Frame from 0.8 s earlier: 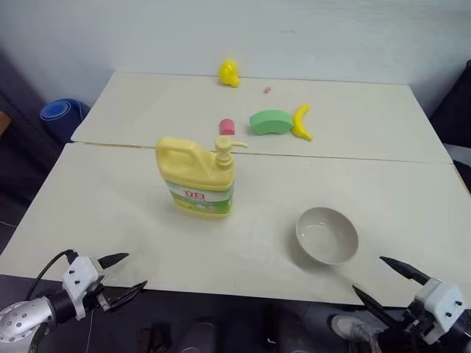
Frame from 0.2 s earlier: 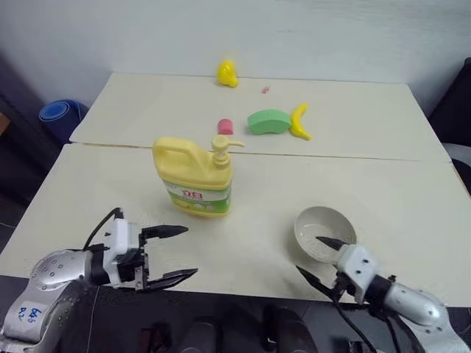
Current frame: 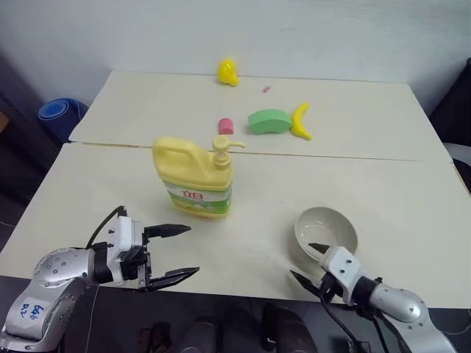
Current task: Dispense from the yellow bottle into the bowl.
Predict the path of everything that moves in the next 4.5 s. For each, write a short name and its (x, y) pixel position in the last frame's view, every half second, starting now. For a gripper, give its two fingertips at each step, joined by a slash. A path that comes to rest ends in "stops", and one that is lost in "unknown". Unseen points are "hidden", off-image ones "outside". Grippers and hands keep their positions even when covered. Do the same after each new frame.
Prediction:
grey bowl: (326, 235) (308, 199) (290, 163) (277, 157) (273, 159) (271, 161) (270, 163) (279, 166) (294, 170) (315, 179)
left gripper: (191, 228)/(200, 268) (207, 174)/(213, 198) (223, 120)/(226, 128) (230, 114)/(233, 117) (232, 115)/(234, 118) (234, 129)/(236, 132) (234, 130)/(236, 133) (227, 136)/(229, 139) (215, 142)/(217, 145) (201, 166)/(203, 168)
right gripper: (308, 244)/(290, 270) (293, 213)/(280, 232) (279, 183)/(270, 194) (270, 177)/(262, 187) (267, 178)/(260, 189) (266, 181)/(258, 192) (265, 182)/(258, 194) (273, 184)/(265, 195) (286, 188)/(279, 198) (305, 195)/(298, 203)

